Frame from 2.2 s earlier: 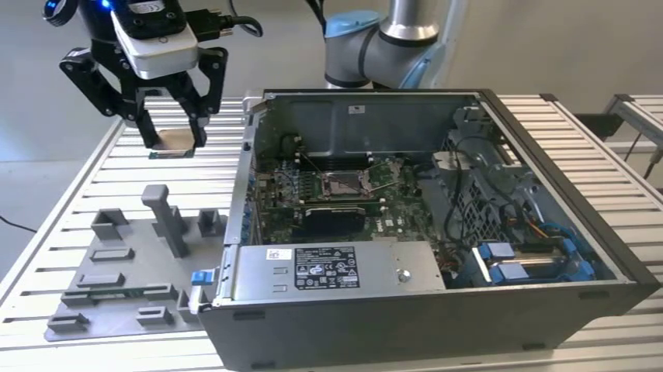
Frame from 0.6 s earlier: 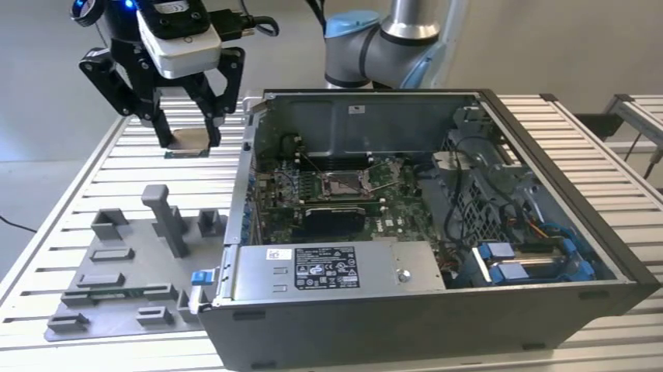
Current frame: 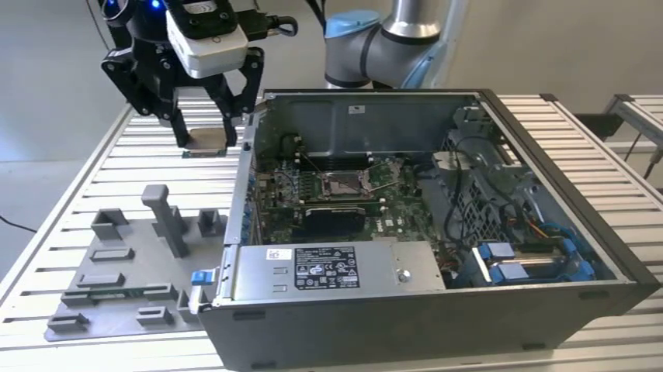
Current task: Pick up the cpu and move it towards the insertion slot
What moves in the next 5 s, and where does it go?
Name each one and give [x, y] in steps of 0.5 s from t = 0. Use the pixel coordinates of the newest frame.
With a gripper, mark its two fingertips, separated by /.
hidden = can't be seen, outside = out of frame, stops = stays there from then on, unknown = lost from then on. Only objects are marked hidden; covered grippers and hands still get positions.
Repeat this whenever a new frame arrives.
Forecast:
square CPU chip: [205, 142] [218, 142] [230, 142] [241, 142] [252, 141] [263, 141] [273, 141] [281, 140] [289, 140] [298, 140] [308, 139]
black two-finger gripper: [183, 145]/[231, 144] [195, 145]/[243, 144] [207, 145]/[254, 144] [219, 145]/[265, 144] [229, 144]/[276, 144] [239, 144]/[287, 144] [249, 144]/[296, 144] [258, 144]/[305, 143] [266, 144]/[313, 143] [275, 144]/[322, 143] [285, 143]/[331, 142]

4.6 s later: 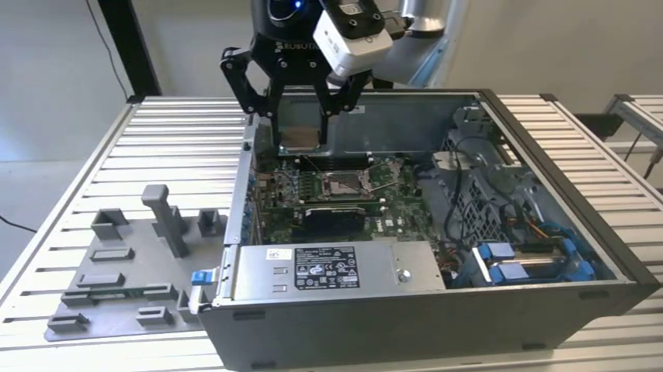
square CPU chip: [299, 139] [310, 139] [320, 139] [330, 138] [348, 138] [361, 138] [372, 139] [383, 139] [389, 139] [393, 139] [397, 139]
black two-finger gripper: [277, 144]/[323, 143] [287, 143]/[333, 142] [297, 143]/[343, 142] [308, 143]/[352, 142] [326, 143]/[370, 142] [339, 143]/[383, 142] [350, 143]/[394, 142] [361, 143]/[404, 142] [366, 142]/[409, 142] [370, 142]/[414, 142] [374, 142]/[418, 142]

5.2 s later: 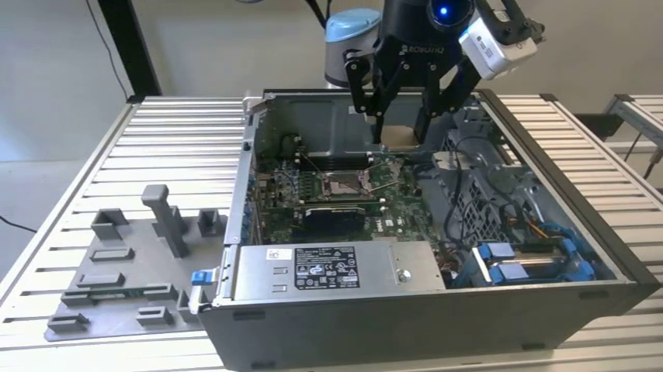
square CPU chip: [399, 138] [398, 137] [397, 134] [396, 131] [393, 127] [391, 122] [388, 117] [386, 113] [383, 111] stops
black two-finger gripper: [376, 142]/[420, 142] [376, 141]/[419, 141] [375, 138]/[418, 138] [374, 135]/[416, 135] [372, 131]/[413, 131] [370, 126]/[410, 126] [368, 122]/[407, 122] [366, 117]/[404, 117] [364, 115]/[401, 115] stops

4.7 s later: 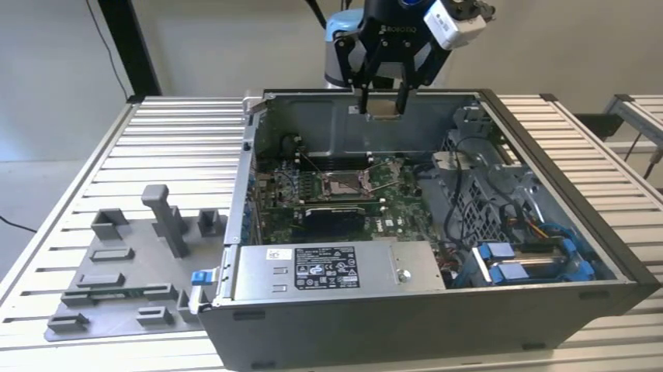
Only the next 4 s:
square CPU chip: [382, 109] [382, 109] [382, 108] [381, 107] [378, 106] [374, 104] [368, 102] [363, 99] [357, 97]
black two-finger gripper: [363, 113]/[400, 113] [363, 112]/[400, 113] [362, 112]/[400, 112] [361, 111]/[398, 111] [359, 110]/[397, 111] [355, 108]/[392, 109] [350, 105]/[386, 106] [345, 103]/[380, 103] [340, 100]/[374, 100]

